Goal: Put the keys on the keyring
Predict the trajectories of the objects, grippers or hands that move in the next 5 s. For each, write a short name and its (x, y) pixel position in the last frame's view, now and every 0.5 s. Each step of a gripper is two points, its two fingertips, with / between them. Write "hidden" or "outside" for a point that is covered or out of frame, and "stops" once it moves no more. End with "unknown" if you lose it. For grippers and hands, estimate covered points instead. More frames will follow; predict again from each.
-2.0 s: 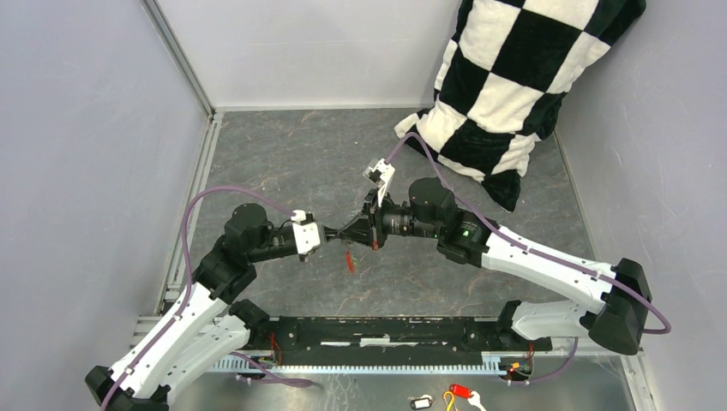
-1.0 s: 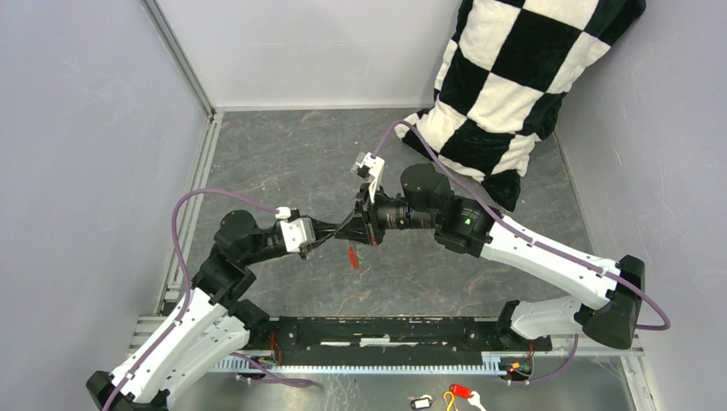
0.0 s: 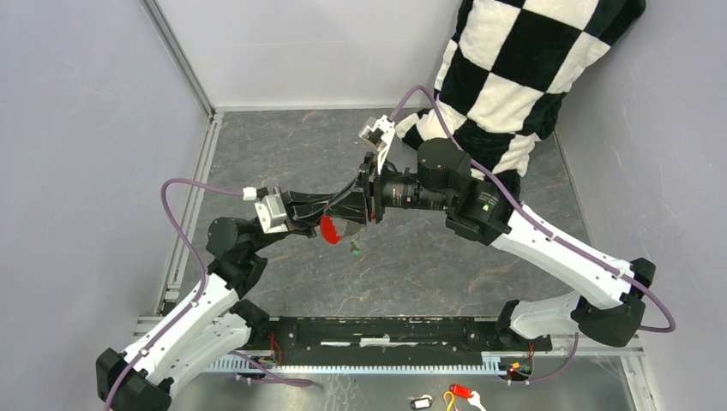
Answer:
metal keyring plate with red grip: (341, 225) (349, 234) stops
key with green tag: (354, 248) hidden hidden (362, 267) (361, 267) (365, 262) (368, 263) (370, 262) (370, 260) (365, 262) (363, 257)
robot's left gripper: (350, 194)/(350, 194) (349, 203)/(349, 203) (349, 205)/(349, 205) (348, 205)/(348, 205) (351, 211)/(351, 211) stops
robot's right gripper: (324, 211)/(327, 205) (323, 215)/(328, 207) (320, 220)/(335, 194) (326, 213)/(342, 184) (355, 183)/(357, 177) (348, 214)/(349, 201) (346, 219)/(346, 207) (347, 217)/(347, 204) (344, 214)/(345, 207) (344, 212)/(344, 212) (344, 214)/(344, 213)

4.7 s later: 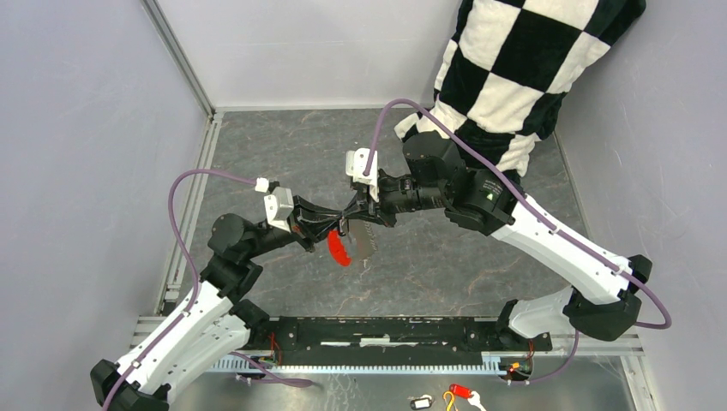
metal keyring plate with red grip: (351, 242) (349, 236) (352, 234) (356, 231) (354, 224) (347, 239) (361, 237) (362, 242) (362, 251) (360, 260) (364, 257)
key with green tag: (365, 263) (361, 250) (359, 253) (357, 255) hidden (356, 259) (383, 251) (380, 247) (374, 259) (364, 271) (368, 261)
key with black tag: (343, 226) (345, 226) (350, 225) (355, 224) (353, 221) (351, 226) (354, 229) (353, 232) (355, 235) stops
robot's left gripper: (353, 214)/(353, 214) (352, 214)/(352, 214) (352, 214)/(352, 214) (347, 205)/(353, 220) (330, 190)/(343, 210) (350, 209)/(355, 221) (350, 213)/(350, 213) (350, 215)/(350, 215) (353, 228)/(353, 228) (354, 230)/(354, 242) (344, 211)/(348, 234)
robot's right gripper: (344, 213)/(344, 212) (346, 217)/(346, 214) (347, 215)/(347, 215) (351, 210)/(351, 210) (360, 207)/(360, 207) (352, 215)/(352, 215) (353, 214)/(353, 214) (355, 220)/(355, 220) (358, 232)/(358, 232) stops

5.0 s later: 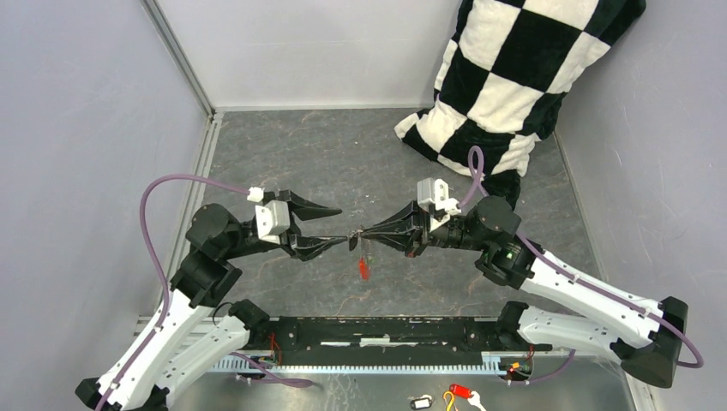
key with green tag: (369, 260) (358, 272) (359, 272) hidden hidden hidden hidden hidden hidden (362, 270) hidden
robot's left gripper: (343, 212)/(348, 235) (349, 228)/(349, 246) (351, 235)/(351, 240) (352, 239)/(352, 239) (351, 239)/(351, 239) (352, 237)/(352, 237) (352, 237)/(352, 237) (351, 237)/(351, 237) (351, 232)/(351, 239) (350, 228)/(350, 237) (348, 235)/(348, 235)

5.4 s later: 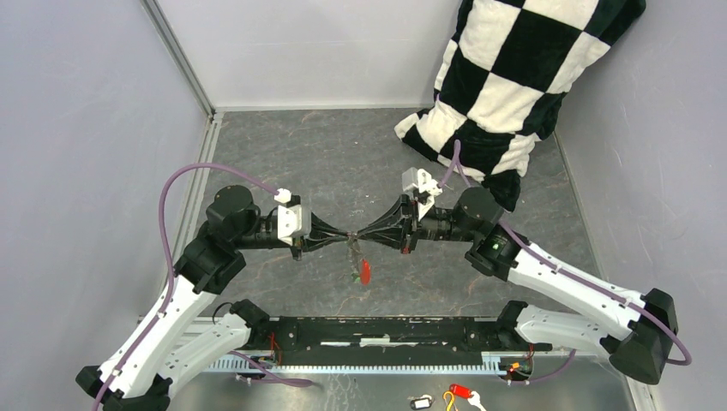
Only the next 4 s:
metal keyring plate with red grip: (361, 261) (341, 286) (329, 298) (327, 298) (336, 280) (349, 256) (362, 232) stops
key with green tag: (356, 276) (370, 280) (372, 288) (363, 299) (371, 282) (383, 257) (396, 231) stops
key with black tag: (352, 241) (313, 287) (291, 308) (285, 306) (298, 288) (316, 265) (334, 242) stops
robot's left gripper: (349, 236)/(349, 236) (348, 241)/(348, 241) (347, 229)/(348, 246) (295, 175)/(319, 193) (279, 179)/(305, 191) (274, 170)/(300, 181) (274, 179)/(300, 189) (269, 204)/(295, 209) (265, 203)/(292, 207)
robot's right gripper: (357, 234)/(357, 234) (358, 226)/(358, 226) (361, 231)/(361, 228) (350, 286)/(351, 275) (339, 288)/(340, 276) (363, 237)/(369, 227) (387, 220)/(407, 198) (497, 217)/(530, 221) (499, 207)/(532, 212)

